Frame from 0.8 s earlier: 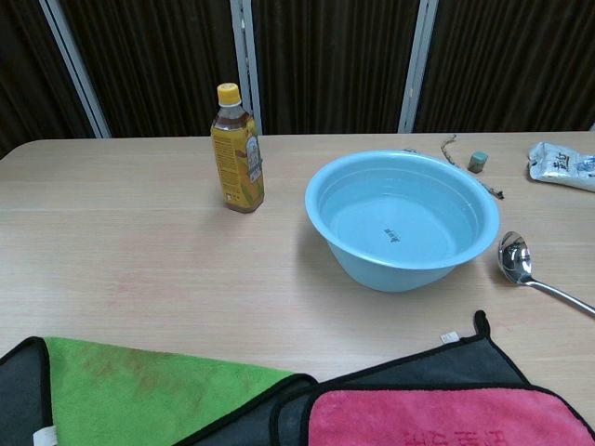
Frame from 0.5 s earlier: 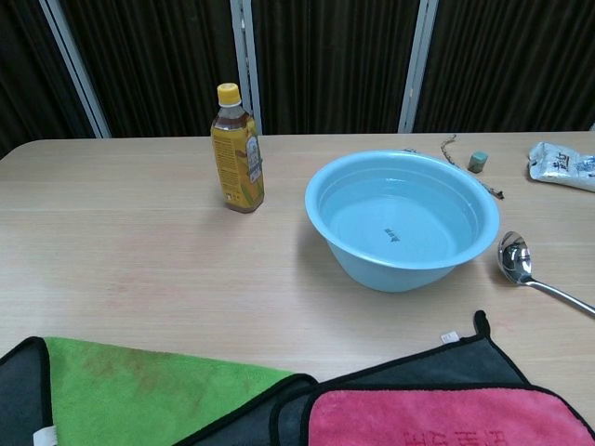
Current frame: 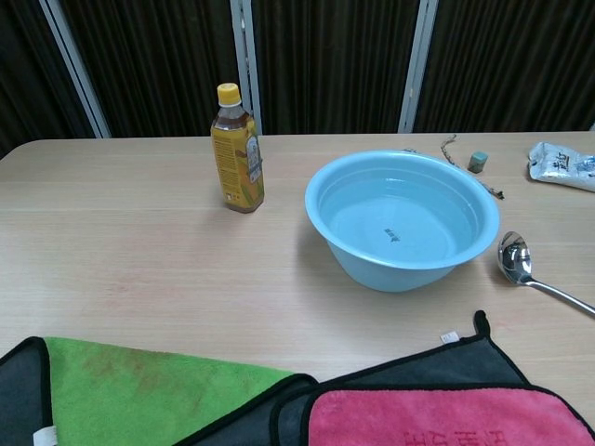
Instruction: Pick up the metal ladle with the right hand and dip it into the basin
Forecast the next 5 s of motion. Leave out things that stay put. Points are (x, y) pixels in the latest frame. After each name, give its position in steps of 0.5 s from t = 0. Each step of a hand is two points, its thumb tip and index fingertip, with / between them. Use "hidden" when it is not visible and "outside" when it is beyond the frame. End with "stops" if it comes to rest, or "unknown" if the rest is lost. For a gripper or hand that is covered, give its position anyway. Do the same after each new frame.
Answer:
metal ladle: (543, 278) (543, 278) (543, 278) (543, 278) (543, 278) (543, 278) (543, 279) (540, 288) (537, 301) (542, 300) (576, 274)
right robot hand: outside outside (593, 323)/(591, 298) (593, 322)/(593, 287) outside outside (593, 331)/(593, 313) (593, 328)/(593, 312) outside outside outside

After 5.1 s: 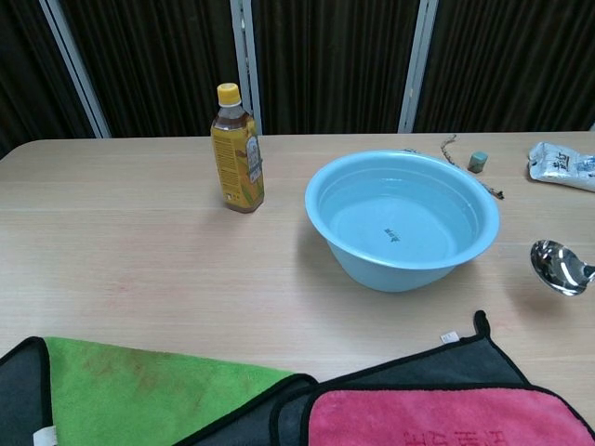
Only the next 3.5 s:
metal ladle: (584, 268) (587, 232) (569, 201) (519, 201) (478, 217) (457, 236) (453, 229) (444, 195)
right robot hand: outside outside outside (593, 171)/(593, 156) (538, 196)/(535, 186) (512, 225)/(509, 213) (508, 215)/(506, 204) (510, 174)/(509, 164)

